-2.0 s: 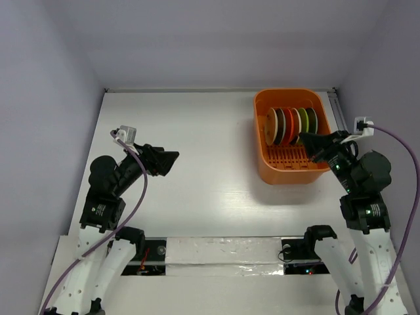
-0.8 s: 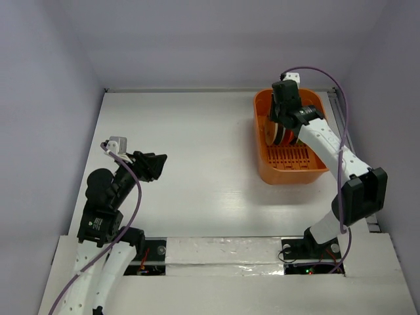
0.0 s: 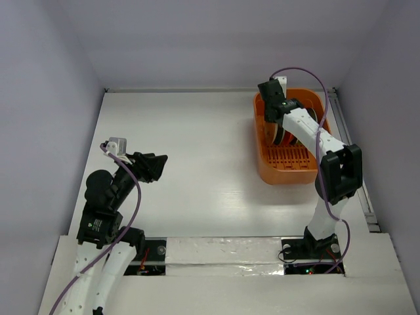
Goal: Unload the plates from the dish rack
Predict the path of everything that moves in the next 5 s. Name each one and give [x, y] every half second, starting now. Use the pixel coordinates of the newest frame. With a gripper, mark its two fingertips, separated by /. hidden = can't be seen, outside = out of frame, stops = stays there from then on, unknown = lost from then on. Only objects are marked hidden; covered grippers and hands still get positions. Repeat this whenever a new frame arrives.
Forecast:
cream plate with small floral marks: [271, 127] [270, 126] [268, 122] [259, 112] [209, 115] [163, 146] [170, 154] [176, 157] stops
right gripper: [266, 120]/[274, 121] [266, 120]/[271, 121] [262, 120]/[268, 120] [258, 113]/[262, 115] [220, 116]/[223, 119] [174, 142]/[175, 145] [183, 150]/[184, 153] [189, 148]/[190, 155] [212, 134]/[216, 140] [270, 124]/[279, 128] [271, 124]/[279, 126]

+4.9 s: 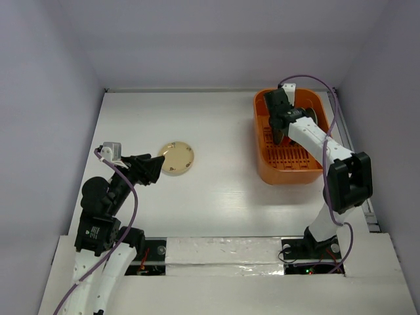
blue patterned plate: [278, 127] [278, 125] hidden [250, 98] [175, 142] [172, 150] [176, 154] stops
right gripper: [270, 125]/[279, 126] [272, 123]/[277, 124] [278, 116]/[283, 117] [261, 113]/[264, 116] [190, 138]/[192, 142] [187, 147]/[189, 151] [184, 151]/[191, 156] [193, 153]/[201, 155] [267, 124]/[275, 130] [276, 125]/[285, 127] [278, 123]/[284, 125]

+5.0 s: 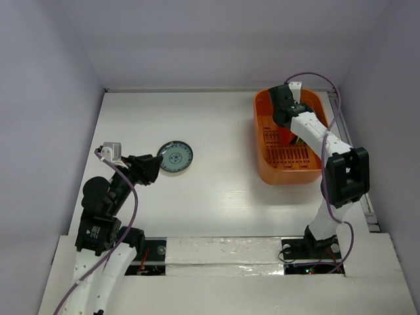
orange plate: [286, 127] [283, 123] [282, 114] [217, 127] [172, 141] [173, 153] [175, 156] stops
right gripper: [278, 123]/[284, 125] [278, 119]/[283, 120] [279, 116]/[283, 117] [225, 126]/[228, 129] [187, 138]/[190, 142] [188, 150]/[190, 154] [188, 157]/[196, 161] [249, 127]/[256, 131] [280, 125]/[288, 128] [285, 122]/[291, 123] [285, 119]/[290, 120]

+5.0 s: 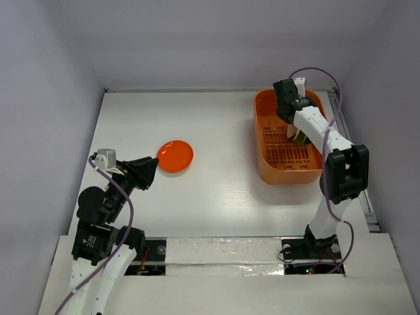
cream plate with dark patch: [293, 120] [286, 106] [225, 115] [180, 147] [174, 154] stops
lime green plate: [301, 126] [301, 126] [301, 126] [301, 126] [301, 126] [301, 126] [301, 126] [301, 126] [300, 125] [289, 118] [242, 108]
right gripper: [285, 119]/[290, 120] [283, 118]/[288, 119] [237, 123]/[240, 126] [195, 145]/[197, 148] [185, 151]/[191, 154] [211, 142]/[219, 145] [275, 129]/[283, 131] [289, 121]/[297, 123] [289, 118]/[295, 120] [283, 116]/[288, 118] [249, 116]/[252, 119]

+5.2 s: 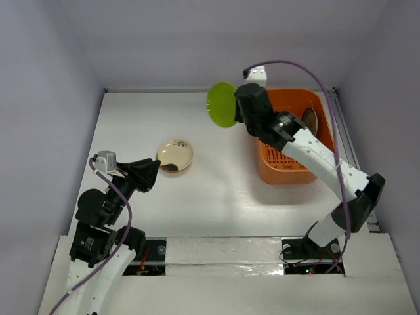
lime green plate: [222, 104] [187, 134] [177, 151] [176, 154] stops
blue patterned plate: [309, 125] [309, 125] [309, 125] [309, 125] [309, 125] [309, 125] [308, 124] [290, 111] [240, 103] [178, 149] [176, 151]
left gripper: [160, 160]/[152, 159] [160, 160]/[151, 159] [160, 160]/[151, 159] [160, 160]/[151, 159] [160, 162]/[151, 160] [160, 163]/[151, 161] [160, 163]/[150, 161] [160, 163]/[150, 161] [161, 162]/[149, 160] [165, 160]/[143, 157] [163, 158]/[140, 156]
right gripper: [236, 117]/[238, 120] [200, 135]/[204, 138] [186, 150]/[194, 154] [213, 142]/[221, 146] [280, 124]/[289, 129] [297, 123]/[306, 125] [299, 120]/[305, 121] [289, 115]/[293, 117] [254, 117]/[257, 120] [192, 148]/[195, 152] [194, 149]/[202, 152]

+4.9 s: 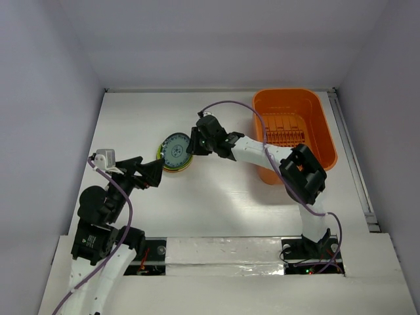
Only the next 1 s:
left gripper: [165, 159]/[142, 157] [158, 156]/[135, 154] [152, 153]/[127, 151]
right gripper: [187, 151]/[194, 154] [221, 143]/[233, 144] [254, 136]/[272, 134]

